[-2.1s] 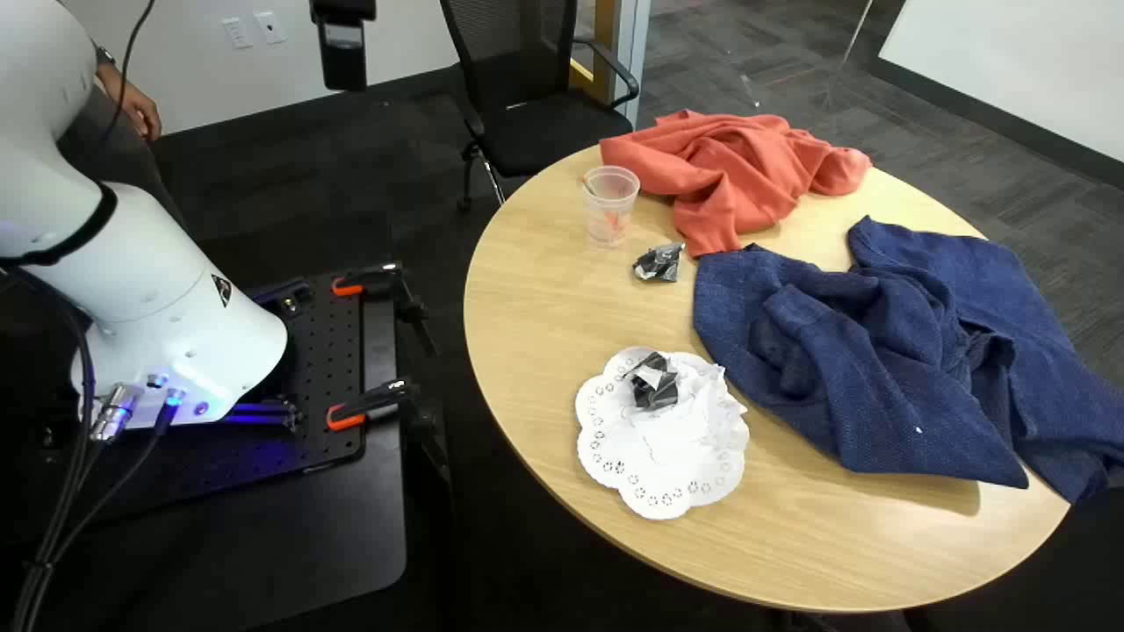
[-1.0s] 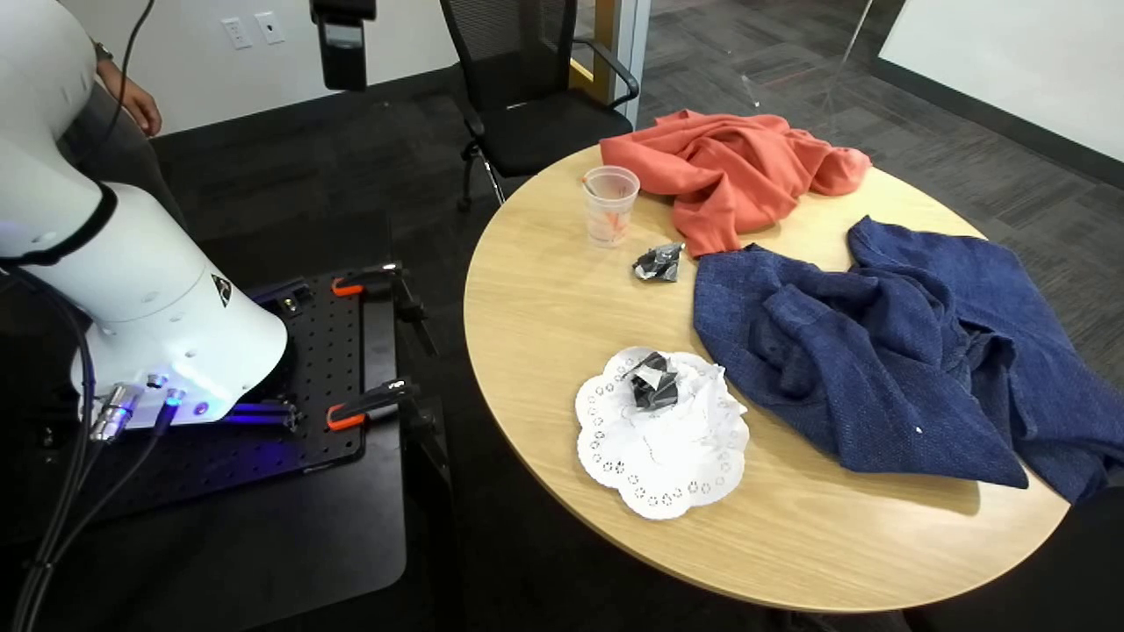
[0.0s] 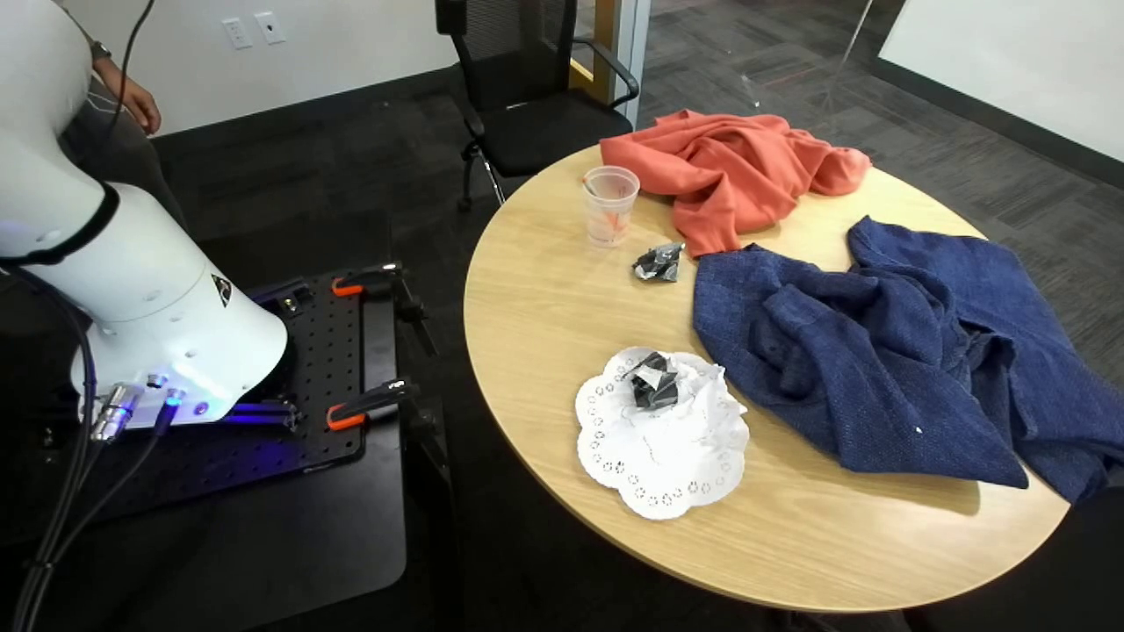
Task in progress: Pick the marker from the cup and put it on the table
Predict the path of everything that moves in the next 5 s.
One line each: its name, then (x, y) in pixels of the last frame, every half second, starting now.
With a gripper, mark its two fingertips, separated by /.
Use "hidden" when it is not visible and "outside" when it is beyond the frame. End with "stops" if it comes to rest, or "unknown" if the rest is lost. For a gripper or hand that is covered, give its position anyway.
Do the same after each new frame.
gripper: (460, 32)/outside (525, 22)/outside (536, 23)/outside (536, 29)/outside (564, 63)/(556, 27) (584, 105)/(580, 73) (592, 134)/(588, 102) (590, 136)/(586, 105) (590, 163)/(586, 133) (606, 178)/(600, 148) (611, 176)/(605, 152)

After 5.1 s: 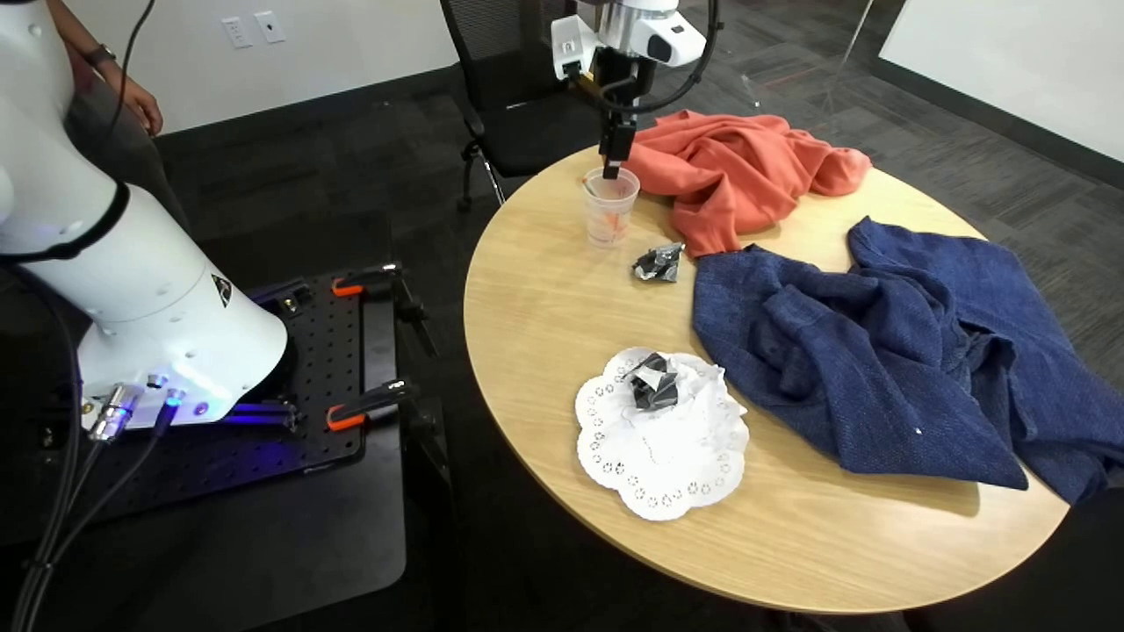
orange-capped marker: (602, 205) (602, 205) (602, 205) (602, 205) (602, 205) (602, 205) (604, 203) (600, 179) (584, 141) (586, 152) (608, 201)
gripper: (611, 176)/(606, 153) (613, 183)/(611, 171) (612, 196)/(610, 184) (605, 200)/(602, 190) (600, 199)/(598, 190) (596, 197)/(594, 190) (596, 193)/(595, 189) (592, 166)/(590, 162) (566, 115)/(565, 111) (570, 132)/(570, 127) (591, 191)/(593, 186)

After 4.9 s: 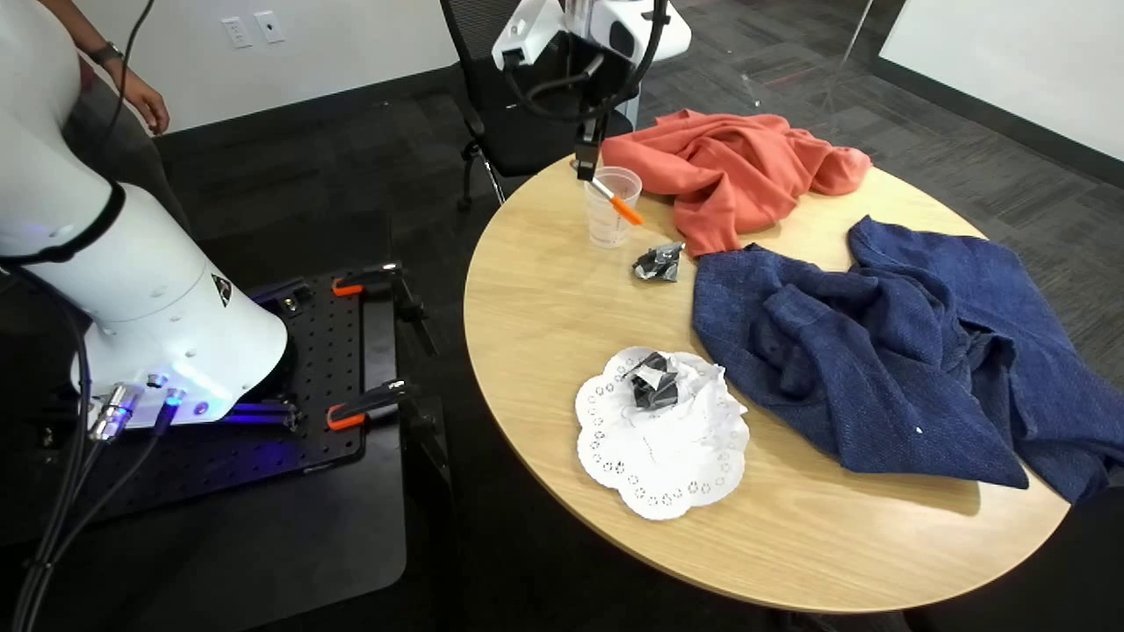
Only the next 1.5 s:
orange-capped marker: (608, 193) (610, 223) (613, 253) (615, 277)
gripper: (587, 178)/(588, 172) (598, 225)/(600, 220) (603, 259)/(604, 254) (605, 258)/(611, 233)

